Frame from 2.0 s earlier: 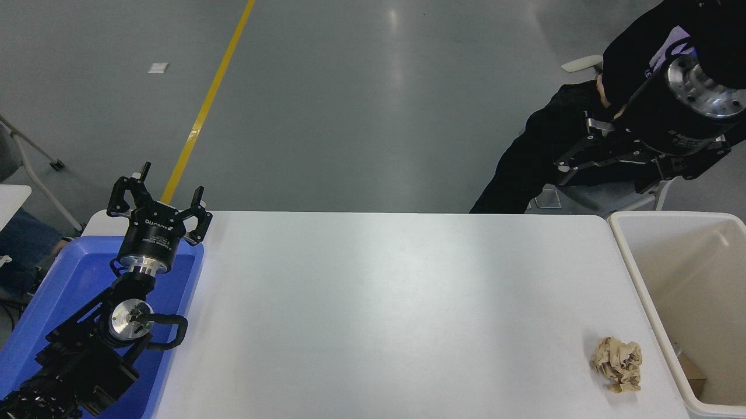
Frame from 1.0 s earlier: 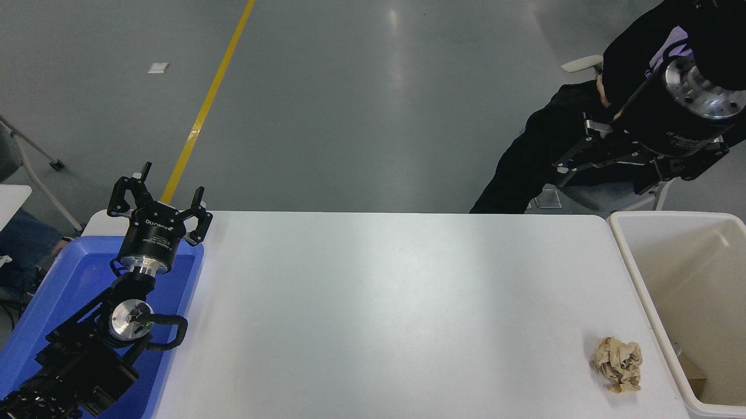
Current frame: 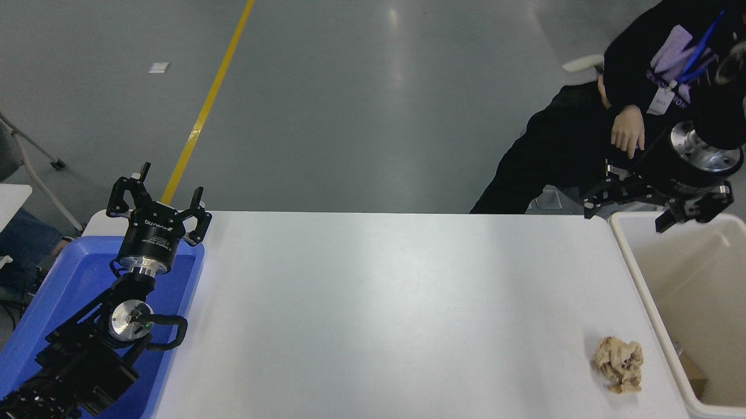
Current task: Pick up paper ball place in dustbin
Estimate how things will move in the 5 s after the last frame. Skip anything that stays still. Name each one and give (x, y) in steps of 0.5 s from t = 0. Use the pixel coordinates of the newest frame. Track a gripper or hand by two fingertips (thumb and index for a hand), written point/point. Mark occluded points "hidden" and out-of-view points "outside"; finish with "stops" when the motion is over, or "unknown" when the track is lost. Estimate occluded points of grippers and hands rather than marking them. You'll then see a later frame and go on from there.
crumpled brown paper ball: (618, 364) (618, 364) (618, 364) (618, 364) (618, 364) (618, 364) (618, 364) (616, 367) (608, 367) (603, 362) (603, 332)
robot's right gripper: (591, 215)/(657, 228) (648, 255)/(715, 265) (618, 306)/(676, 320) (612, 328)/(668, 344) (602, 344)/(656, 361) (595, 354)/(648, 374) (593, 349)/(645, 369) (590, 355)/(636, 373) (606, 366)/(606, 366) (603, 366)/(603, 366) (592, 345)/(592, 345)

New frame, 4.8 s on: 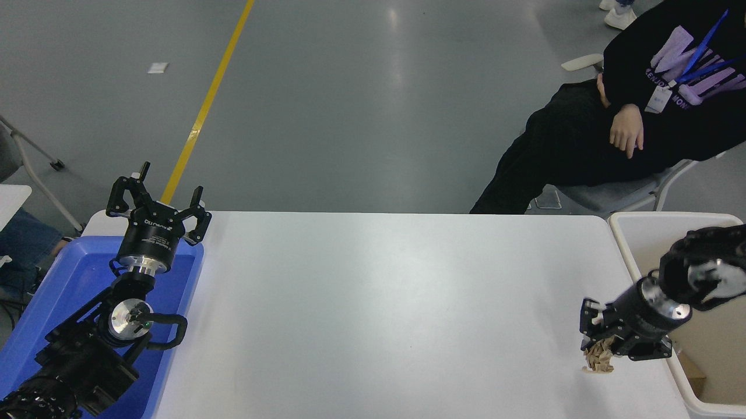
crumpled brown paper ball: (600, 351) (607, 300) (634, 236) (677, 199) (728, 230) (741, 276) (736, 277) (724, 286) (677, 325) hidden hidden
left hand: (610, 100)/(606, 107) (610, 100)/(606, 107) (607, 88)/(602, 90) (606, 81)/(600, 78) (606, 84)/(600, 78) (605, 87)/(600, 78) (605, 84)/(600, 77) (606, 83)/(603, 76) (602, 87)/(598, 83) (571, 110)/(556, 113) (534, 138)/(506, 134)
right hand: (612, 140)/(617, 149) (621, 136)/(629, 146) (662, 97)/(669, 108) (660, 97)/(666, 108) (621, 130)/(631, 141) (618, 129)/(631, 140) (611, 133)/(618, 143) (615, 134)/(622, 142) (611, 133)/(618, 142) (589, 136)/(585, 143) (594, 151)/(575, 156)
robot's right gripper: (597, 358)/(597, 358) (595, 307)/(595, 307) (626, 217)/(626, 217) (648, 188)/(648, 188) (743, 234)/(743, 234) outside (737, 275)/(737, 275) (722, 259)/outside (725, 255)/outside outside (703, 227)/outside

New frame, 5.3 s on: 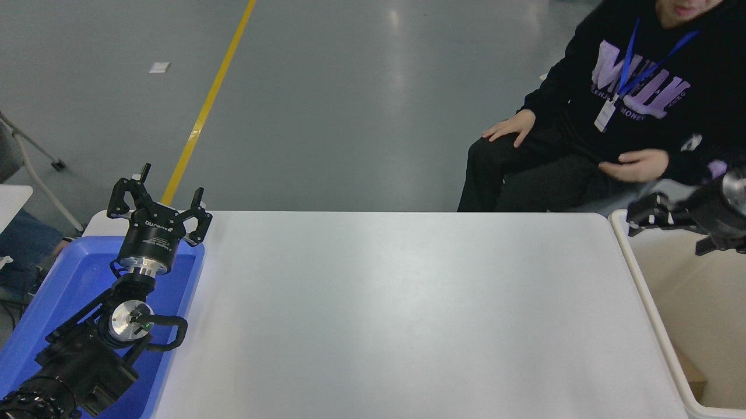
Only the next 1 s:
left hand: (515, 145)/(488, 140) (490, 164)/(463, 155) (484, 166)/(459, 157)
right hand: (620, 157)/(599, 165) (670, 248)/(659, 271) (674, 357)/(681, 376)
robot's right gripper: (628, 233)/(691, 250) (553, 149)/(622, 155) (539, 147)/(609, 149)

